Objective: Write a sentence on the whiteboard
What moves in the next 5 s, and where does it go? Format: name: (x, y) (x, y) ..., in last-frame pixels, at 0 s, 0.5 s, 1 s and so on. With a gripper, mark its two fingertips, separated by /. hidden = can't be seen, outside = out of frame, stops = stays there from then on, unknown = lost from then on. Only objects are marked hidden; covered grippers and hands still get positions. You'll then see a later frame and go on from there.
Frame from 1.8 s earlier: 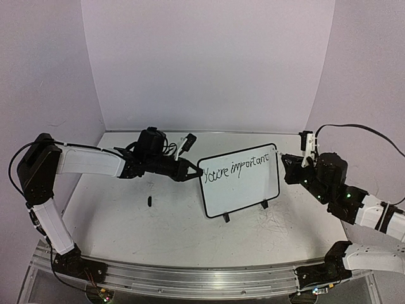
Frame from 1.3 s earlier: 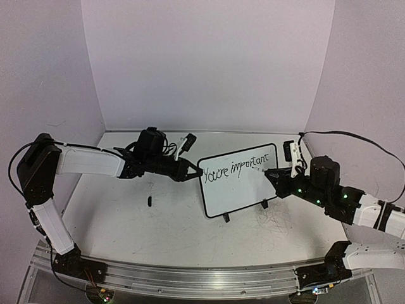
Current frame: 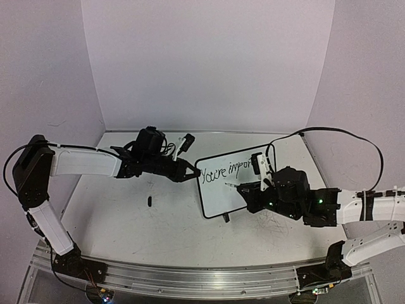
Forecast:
whiteboard marker: (240, 187) (235, 188) (234, 191) (234, 187) (235, 184) (237, 183) (239, 182) (247, 179) (251, 174) stops
robot's right gripper: (238, 188)/(240, 188) (234, 189)/(236, 188) (232, 192)/(234, 191) (234, 184)/(236, 183) (233, 185)/(235, 184) (230, 184)/(232, 183) (230, 186)/(231, 185) (245, 178)/(247, 177) (260, 163)/(262, 162) (248, 170)/(249, 169) (248, 173)/(249, 172)

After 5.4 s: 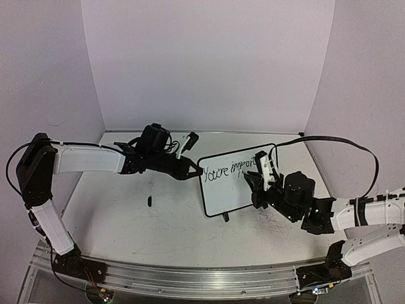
whiteboard marker: (248, 177) (266, 165) (272, 166) (269, 169) (260, 174) (244, 186) (238, 189) (234, 190) (223, 196) stops
robot's right gripper: (246, 175)/(247, 174) (265, 164)/(267, 164) (275, 164)/(277, 163) (268, 168)/(270, 167) (261, 172)/(263, 171) (239, 189)/(240, 188) (237, 188)/(238, 187) (234, 191)/(235, 190) (220, 197)/(222, 196) stops

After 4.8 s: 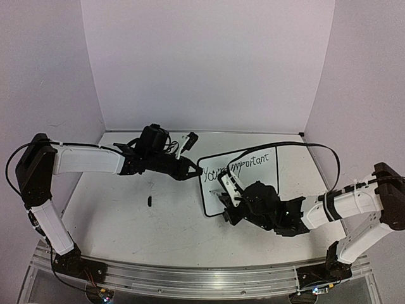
whiteboard marker: (221, 197) (222, 200) (222, 202) (223, 202) (224, 201) (226, 199) (228, 202) stops
robot's right gripper: (221, 197)/(223, 196) (221, 202)/(222, 201) (221, 203)/(223, 202) (221, 200)/(223, 198) (224, 195)/(226, 194) (225, 198)/(227, 197) (226, 202)/(227, 201) stops

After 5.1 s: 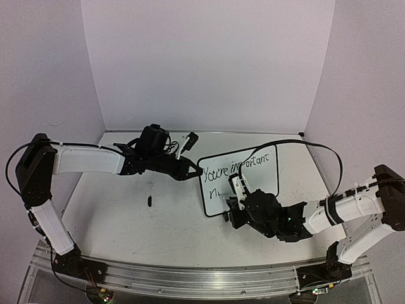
whiteboard marker: (229, 201) (232, 199) (232, 197) (229, 198) (232, 195) (235, 193) (234, 195) (235, 197) (235, 199) (236, 199) (237, 195)
robot's right gripper: (228, 201)/(230, 200) (231, 199)/(233, 198) (232, 195)/(234, 194) (228, 197)/(229, 196) (235, 190)/(237, 189) (234, 193)/(236, 192) (234, 194)/(236, 194) (235, 196)/(237, 196) (235, 198)/(237, 197) (236, 198)/(238, 198) (238, 194)/(240, 193)

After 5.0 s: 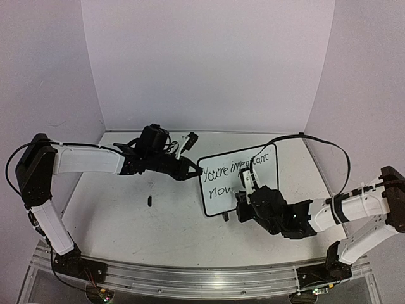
whiteboard marker: (237, 195) (238, 196) (239, 196) (240, 198) (239, 193) (243, 191) (244, 193) (244, 196) (252, 190) (271, 172) (272, 167)
robot's left gripper: (200, 172)/(201, 172) (200, 172)/(201, 172) (200, 172)/(201, 172) (200, 172)/(201, 172) (200, 172)/(201, 172) (200, 172)/(201, 172) (200, 172)/(201, 172) (200, 172)/(201, 172) (197, 170)/(201, 173) (188, 163)/(200, 168) (150, 173)/(166, 171)
robot's right gripper: (237, 194)/(239, 194) (238, 192)/(240, 191) (239, 196)/(241, 195) (240, 198)/(242, 197) (239, 194)/(241, 193) (241, 190)/(242, 189) (243, 193)/(245, 193) (242, 196)/(244, 195) (251, 191)/(253, 190) (270, 172)/(272, 172) (272, 164)/(274, 164)

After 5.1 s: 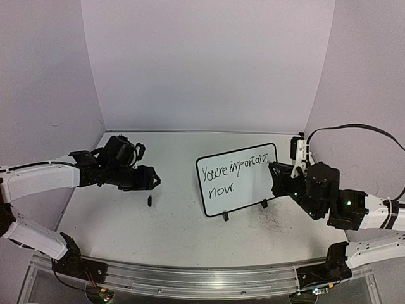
whiteboard marker: (271, 166) (271, 167) (272, 166) (273, 165) (273, 167) (276, 168) (272, 171) (270, 170) (265, 172) (254, 173) (241, 173)
black marker cap: (150, 201) (150, 201) (150, 201) (152, 200) (153, 200) (153, 200) hidden hidden hidden hidden (184, 195)
robot's left gripper: (143, 183)/(159, 181) (143, 198)/(159, 198) (146, 204)/(163, 203) (162, 190)/(178, 188) (148, 181)/(163, 191) (156, 194)/(169, 202) (147, 203)/(158, 208) (147, 205)/(153, 208) (149, 203)/(151, 204) (157, 170)/(159, 172) (179, 192)/(180, 195)
robot's right gripper: (271, 165)/(272, 165) (270, 167)/(272, 167) (271, 166)/(273, 166) (272, 166)/(273, 166) (272, 166)/(274, 166) (276, 167)/(277, 167) (271, 170)/(272, 170) (269, 169)/(270, 169) (264, 172)/(266, 172) (269, 159)/(271, 159) (247, 168)/(249, 167)

